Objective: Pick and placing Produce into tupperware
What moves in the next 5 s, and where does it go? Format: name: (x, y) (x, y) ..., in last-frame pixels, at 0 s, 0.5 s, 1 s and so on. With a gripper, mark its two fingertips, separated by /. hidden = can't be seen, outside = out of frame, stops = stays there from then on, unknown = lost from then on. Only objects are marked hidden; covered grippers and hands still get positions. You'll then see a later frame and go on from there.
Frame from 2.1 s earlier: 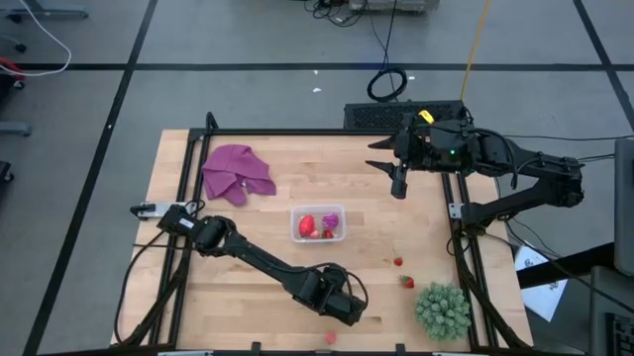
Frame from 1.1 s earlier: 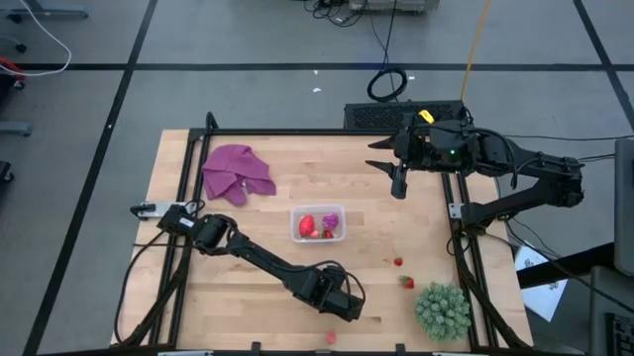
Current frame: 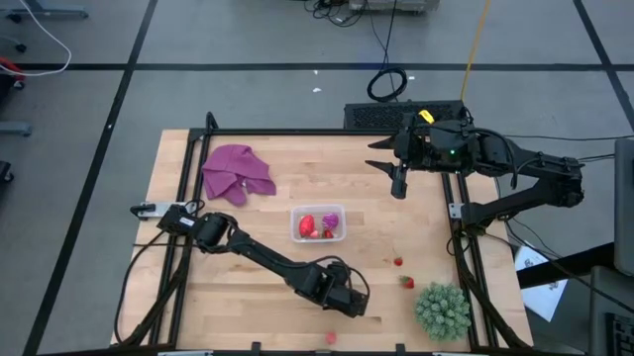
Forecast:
robot's left gripper: (342, 295)/(354, 301) (344, 273)/(356, 280) (312, 222)/(326, 230) (306, 218)/(319, 225) (310, 219)/(322, 225) (310, 217)/(326, 226) (318, 223)/(335, 234) (326, 267)/(341, 285) (318, 300)/(331, 318) (327, 320)/(339, 338) (321, 319)/(335, 336)

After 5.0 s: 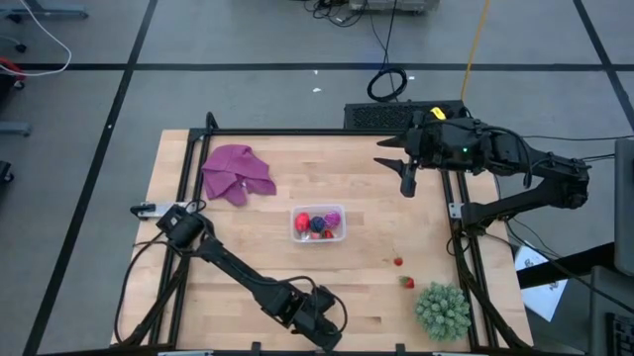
small pink fruit: hidden hidden hidden hidden hidden hidden (368, 278) (382, 250) (391, 232) stops
robot's left gripper: (321, 319)/(335, 336) (321, 320)/(334, 336) (319, 325)/(333, 341) (318, 325)/(330, 340) (326, 327)/(332, 335) (328, 323)/(332, 329) (317, 307)/(322, 312) (317, 292)/(322, 298) (272, 229)/(277, 235) (253, 194)/(258, 201) (253, 179)/(258, 187)
robot's right gripper: (375, 158)/(378, 144) (375, 158)/(378, 144) (375, 157)/(378, 144) (374, 155)/(377, 142) (374, 155)/(377, 141) (374, 155)/(377, 141) (374, 155)/(377, 142) (376, 160)/(379, 146) (384, 175)/(386, 162) (388, 195)/(389, 181) (391, 214)/(395, 194)

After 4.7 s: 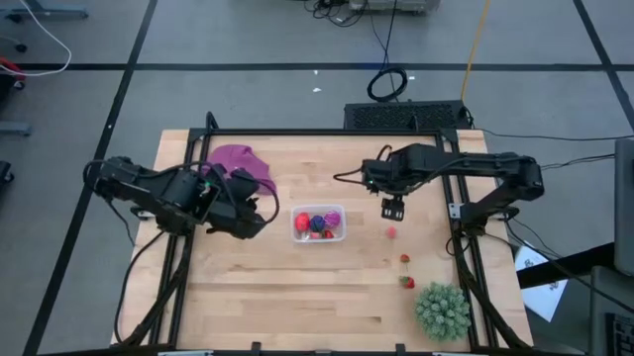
small pink fruit: (391, 232) (391, 232) (391, 232) (391, 232) (391, 232) (390, 232) (389, 231) hidden hidden hidden (339, 226)
robot's left gripper: (253, 191)/(258, 198) (252, 171)/(258, 179) (249, 159)/(257, 170) (249, 159)/(257, 170) (249, 159)/(257, 170) (249, 159)/(257, 170) (249, 159)/(257, 170) (249, 159)/(257, 170) (249, 159)/(256, 169) (246, 147)/(252, 159) (234, 129)/(242, 140)
robot's right gripper: (390, 201)/(393, 184) (394, 222)/(398, 202) (391, 238)/(395, 219) (392, 238)/(396, 220) (388, 239)/(391, 221) (389, 239)/(393, 222) (388, 238)/(392, 222) (389, 236)/(391, 225) (389, 234)/(391, 227) (375, 230)/(376, 223) (339, 232)/(338, 224)

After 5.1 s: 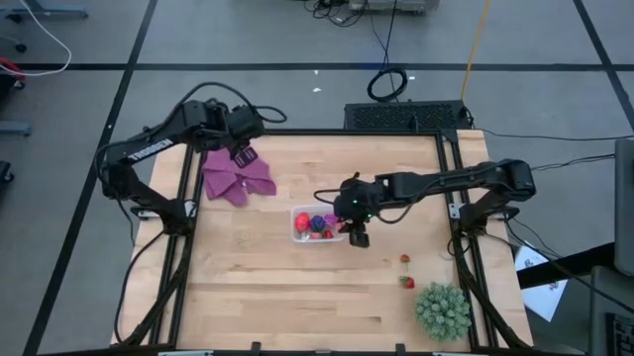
robot's right gripper: (338, 232)/(337, 224) (329, 238)/(328, 230) (330, 234)/(329, 227) (330, 235)/(329, 227) (330, 234)/(329, 227) (330, 234)/(329, 224) (327, 235)/(325, 223) (361, 230)/(360, 216) (395, 239)/(399, 225) (406, 249)/(412, 238) (406, 258)/(412, 250)

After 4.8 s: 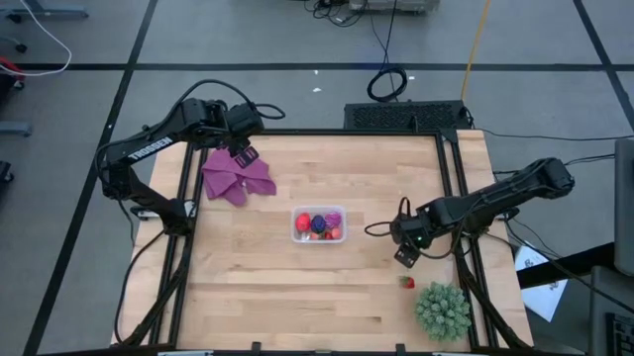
small red strawberry: hidden hidden hidden hidden hidden hidden hidden hidden hidden (349, 224) (330, 210)
robot's right gripper: (405, 256)/(411, 247) (403, 259)/(410, 251) (404, 262)/(412, 254) (401, 265)/(409, 256) (401, 265)/(409, 257) (402, 263)/(407, 256) (402, 261)/(406, 256) (384, 256)/(387, 251) (359, 241)/(361, 235) (347, 231)/(348, 225) (329, 216)/(329, 210)

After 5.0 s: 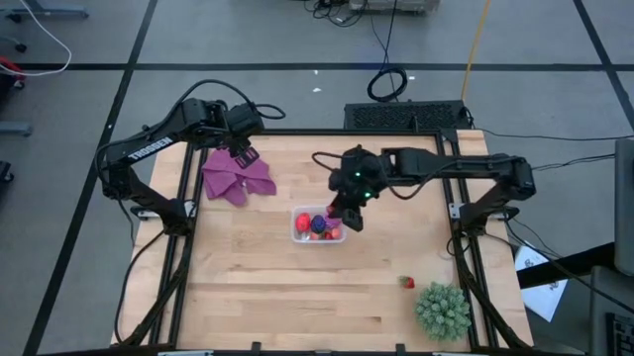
small red strawberry: (330, 210) hidden hidden hidden hidden hidden hidden hidden hidden hidden (334, 235)
robot's right gripper: (329, 216)/(329, 210) (328, 217)/(329, 211) (330, 224)/(331, 218) (330, 226)/(331, 220) (328, 229)/(329, 223) (326, 229)/(327, 223) (326, 229)/(327, 223) (326, 232)/(327, 226) (325, 235)/(325, 227) (320, 233)/(320, 223) (378, 225)/(381, 214)

